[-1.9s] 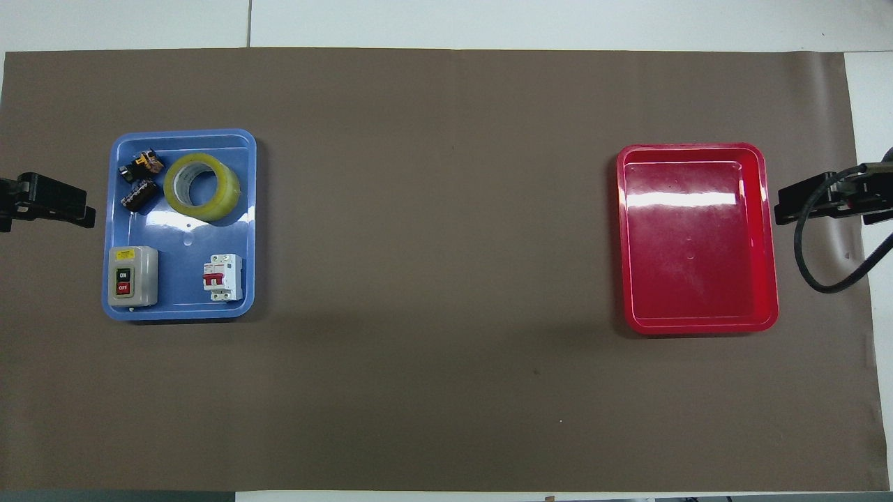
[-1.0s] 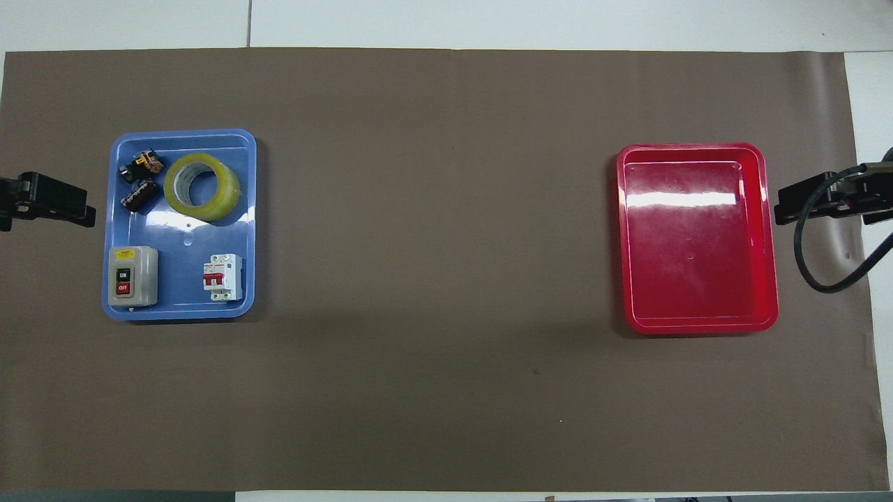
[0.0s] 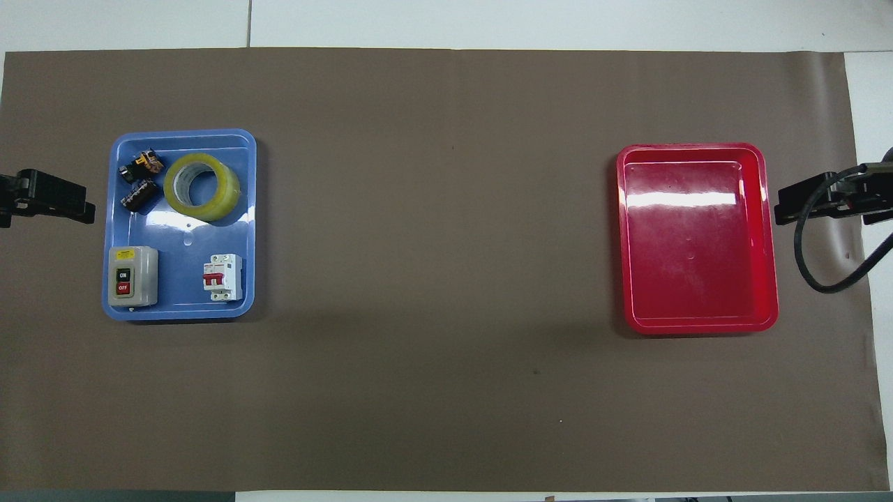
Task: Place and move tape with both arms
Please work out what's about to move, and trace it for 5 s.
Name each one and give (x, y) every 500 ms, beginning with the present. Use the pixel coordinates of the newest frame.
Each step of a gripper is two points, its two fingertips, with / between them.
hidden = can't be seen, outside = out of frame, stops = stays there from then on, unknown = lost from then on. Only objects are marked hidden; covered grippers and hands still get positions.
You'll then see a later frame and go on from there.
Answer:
yellow tape roll: (202, 187) (202, 187) (202, 187) (202, 187) (202, 187) (202, 187) (204, 187) (324, 209) (413, 239) stops
robot's left gripper: (84, 212)/(4, 217) (111, 186)/(38, 191) (166, 176)/(108, 182) (175, 179)/(123, 187) (192, 179)/(145, 186) (181, 187)/(167, 190) (172, 189)/(160, 191) (302, 211)/(291, 214) (392, 238)/(381, 241) (404, 240)/(389, 244) (392, 216)/(341, 230)

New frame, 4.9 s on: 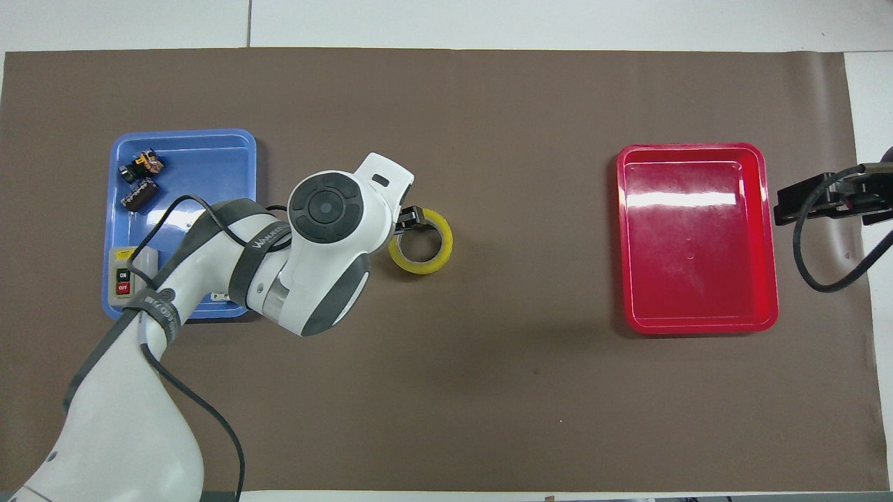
yellow tape roll: (420, 241) (420, 241) (420, 241) (420, 241) (420, 241) (420, 241) (420, 241) (420, 241) (421, 242) (437, 233) (542, 209)
robot's left gripper: (404, 221)/(356, 235) (270, 197)/(210, 207) (145, 191)/(74, 201) (96, 201)/(17, 208) (96, 210)/(18, 213) (91, 215)/(13, 219) stops
robot's right gripper: (865, 214)/(782, 215) (866, 214)/(783, 216) (864, 212)/(782, 218) (794, 205)/(718, 218) (573, 204)/(511, 220) (489, 217)/(438, 230) (470, 217)/(423, 231) (466, 224)/(422, 241) (453, 231)/(437, 238) (461, 223)/(450, 227) (561, 190)/(548, 193)

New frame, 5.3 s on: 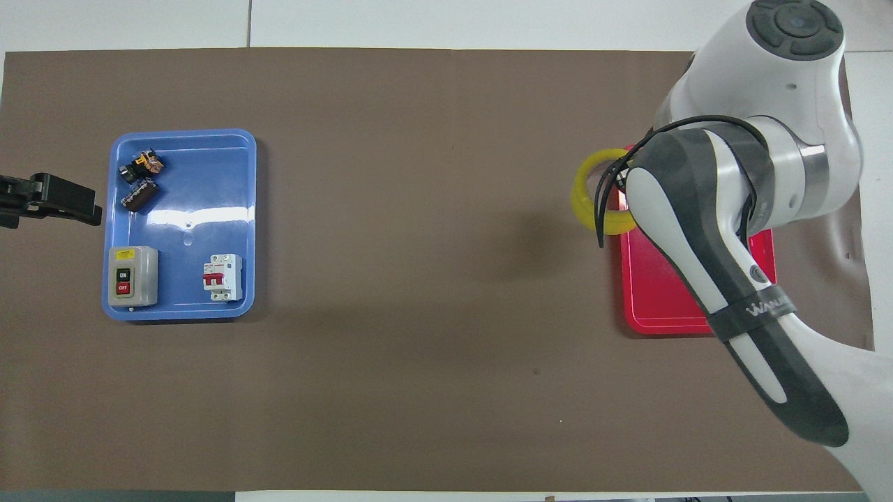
yellow tape roll: (613, 192) (692, 217) (697, 239) (694, 244) stops
robot's right gripper: (645, 184)/(632, 189) (718, 204)/(707, 210) (719, 226)/(710, 231) (718, 228)/(708, 234) (723, 225)/(700, 238) (761, 193)/(708, 207) (773, 189)/(707, 188) (866, 200)/(782, 193) (864, 215)/(778, 210) (868, 216)/(782, 211) (865, 226)/(778, 222)

